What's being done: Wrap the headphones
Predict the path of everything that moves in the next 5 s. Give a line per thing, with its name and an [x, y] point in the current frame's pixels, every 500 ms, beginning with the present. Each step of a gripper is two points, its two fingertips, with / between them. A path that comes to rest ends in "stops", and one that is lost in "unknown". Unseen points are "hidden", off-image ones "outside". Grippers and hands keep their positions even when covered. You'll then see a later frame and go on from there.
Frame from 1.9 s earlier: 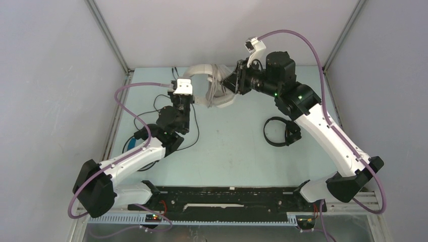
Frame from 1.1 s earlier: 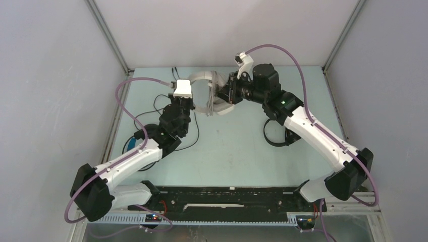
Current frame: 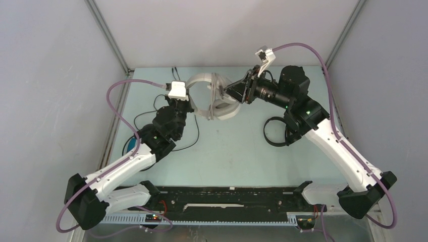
white headphones: [213, 96] [213, 96] [213, 100] [222, 112] [231, 124] [244, 127] stops
robot's left gripper: [188, 88]/[188, 88] [187, 88]/[187, 88] [189, 92]/[189, 92] [196, 104]/[196, 104] [213, 117]/[213, 117] [228, 122]/[228, 122] [230, 123]/[230, 123] [230, 123]/[231, 123] [230, 120]/[235, 120] [230, 119]/[238, 119] [230, 115]/[239, 116]
robot's right gripper: [223, 89]/[226, 87] [216, 83]/[220, 81] [215, 89]/[216, 89] [222, 98]/[223, 97] [239, 111]/[240, 111] [253, 114]/[254, 114] stops

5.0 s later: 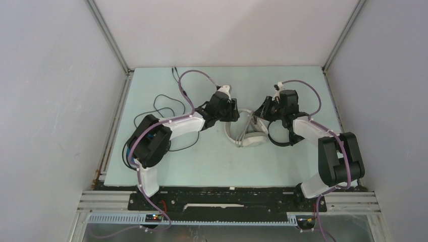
black and blue headphones: [147, 146] [147, 146] [147, 146] [147, 146] [147, 146] [147, 146] [147, 146] [147, 146] [148, 145] [154, 140] [154, 130]
robot's left gripper: [230, 115]/[239, 116] [233, 113]/[242, 113] [232, 109]/[242, 110] [231, 106]/[241, 107] [225, 101]/[242, 103] [187, 97]/[207, 95] [143, 133]/[153, 118] [138, 160]/[139, 144] [143, 168]/[144, 153] [147, 162]/[147, 162] [138, 141]/[138, 141]
robot's right gripper: [253, 114]/[255, 115] [251, 116]/[253, 117] [250, 114]/[253, 115] [251, 116]/[254, 118] [251, 114]/[255, 115] [240, 108]/[255, 107] [239, 107]/[255, 104] [240, 106]/[257, 102] [235, 109]/[252, 105] [235, 109]/[252, 104] [230, 110]/[245, 100]

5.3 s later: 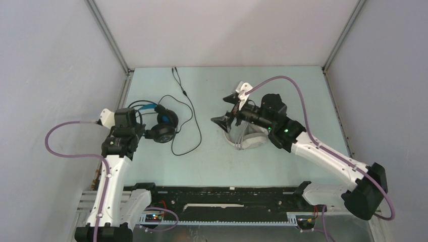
black and blue headphones: [154, 122] [166, 122] [171, 122] [175, 118] [190, 109] [203, 100] [202, 103] [202, 106] [202, 109] [201, 112] [193, 100]
robot's left gripper: [139, 128]/[139, 128] [153, 124]/[153, 124] [157, 123]/[157, 123] [161, 119]/[161, 119] [155, 99]/[166, 95] [150, 83]/[167, 89] [172, 81]/[187, 94] [174, 77]/[189, 92] [181, 79]/[192, 94] [184, 86]/[184, 87] [173, 91]/[173, 91]
robot's right gripper: [211, 119]/[222, 100] [178, 130]/[182, 108] [178, 141]/[179, 121] [178, 138]/[179, 131] [185, 121]/[187, 117] [199, 96]/[200, 96] [199, 100]/[198, 102] [201, 103]/[200, 104] [200, 107]/[199, 108] [201, 109]/[200, 110] [218, 90]/[223, 83]

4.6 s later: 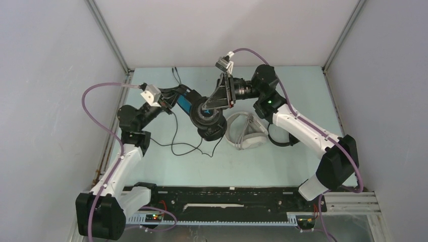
black and blue headphones: [201, 112] [190, 97] [183, 87] [177, 77] [177, 64] [177, 57] [184, 73] [201, 105] [212, 130] [214, 146] [206, 139]
robot's left gripper: [184, 88]/[184, 88] [169, 90]/[169, 90] [156, 95]/[156, 95] [157, 88]/[157, 88] [159, 71]/[159, 71] [163, 69]/[163, 69] [169, 75]/[169, 75] [193, 100]/[193, 100] [209, 127]/[209, 127] [201, 132]/[201, 132] [177, 117]/[177, 117]
robot's right gripper: [202, 107]/[201, 108] [220, 90]/[225, 81] [212, 103]/[219, 94] [206, 113]/[212, 101] [200, 109]/[206, 96] [195, 113]/[197, 107] [207, 103]/[207, 103] [206, 97]/[206, 97] [201, 98]/[201, 98] [206, 96]/[206, 96] [207, 93]/[207, 93]

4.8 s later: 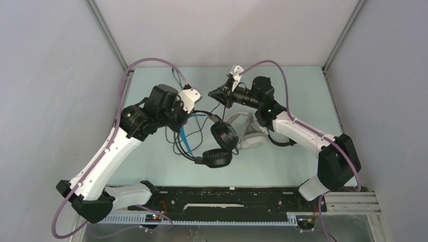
black and blue headphones: [208, 139] [205, 138] [204, 138] [212, 141] [220, 134] [210, 119] [194, 103] [189, 97] [188, 95] [191, 96] [199, 99]
robot's left gripper: [187, 121]/[187, 121] [173, 117]/[173, 117] [183, 118]/[183, 118] [197, 117]/[197, 117] [202, 115]/[202, 115] [193, 105]/[193, 105] [165, 98]/[165, 98] [162, 98]/[162, 98] [164, 97]/[164, 97] [167, 96]/[167, 96] [178, 97]/[178, 97]
robot's right gripper: [208, 94]/[208, 94] [206, 91]/[206, 91] [205, 94]/[205, 94] [195, 92]/[195, 92] [194, 90]/[194, 90] [193, 94]/[195, 93] [209, 105]/[213, 93] [216, 111]/[219, 96] [220, 122]/[221, 107] [214, 126]/[214, 124] [211, 122]/[211, 122]

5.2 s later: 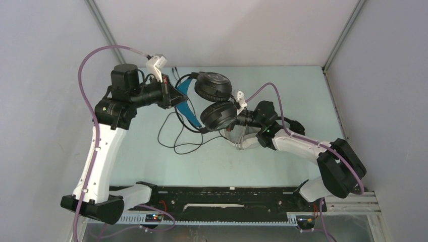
black and blue headphones: [206, 102] [219, 123] [212, 141] [210, 144] [209, 144] [208, 144] [207, 143] [206, 138] [211, 130] [213, 124] [213, 122]
robot's left gripper: [188, 98]/[188, 98] [204, 115]/[204, 115] [195, 126]/[195, 126] [192, 117]/[192, 117] [195, 116]/[195, 116] [195, 117]/[195, 117] [196, 113]/[196, 113] [197, 109]/[197, 109] [193, 104]/[193, 104] [190, 102]/[190, 102] [184, 105]/[184, 105]
robot's right gripper: [205, 119]/[205, 119] [203, 114]/[203, 114] [216, 118]/[216, 118] [221, 122]/[221, 122] [221, 127]/[221, 127] [224, 131]/[224, 131] [224, 132]/[224, 132] [222, 125]/[222, 125] [213, 114]/[213, 114] [208, 109]/[208, 109] [203, 113]/[204, 113]

